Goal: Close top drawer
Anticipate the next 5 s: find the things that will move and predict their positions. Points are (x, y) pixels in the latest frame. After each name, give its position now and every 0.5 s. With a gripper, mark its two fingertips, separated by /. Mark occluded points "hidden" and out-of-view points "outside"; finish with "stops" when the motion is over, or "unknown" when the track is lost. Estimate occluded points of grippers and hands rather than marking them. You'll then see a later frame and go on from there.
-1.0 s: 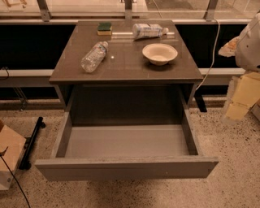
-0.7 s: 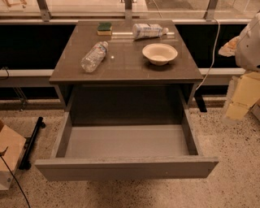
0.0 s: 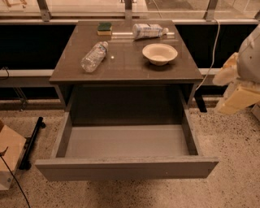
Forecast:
grey drawer: (127, 132) (127, 132) (127, 132) (127, 132) (127, 132) (127, 132) (127, 132) (127, 131) (127, 128) (127, 128) (127, 124)
robot gripper with yellow fingers: (214, 82)/(219, 110) (208, 112)/(211, 119) (206, 126)/(207, 134) (200, 135)/(203, 142) (195, 150)/(197, 156) (190, 163)/(192, 169) (188, 167)/(189, 173) (185, 168)/(187, 173) (182, 165)/(184, 169) (180, 164)/(182, 168) (176, 157)/(178, 161)

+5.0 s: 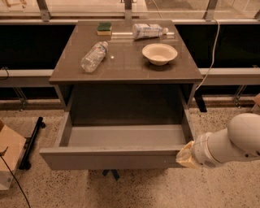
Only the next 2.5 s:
grey drawer: (127, 124) (127, 121) (127, 116) (127, 111) (128, 106) (128, 102)
robot gripper with yellow fingers: (176, 157)/(178, 161) (176, 154)/(177, 158) (173, 149)/(175, 153) (171, 142)/(172, 146) (169, 135)/(170, 138) (167, 128)/(168, 131)

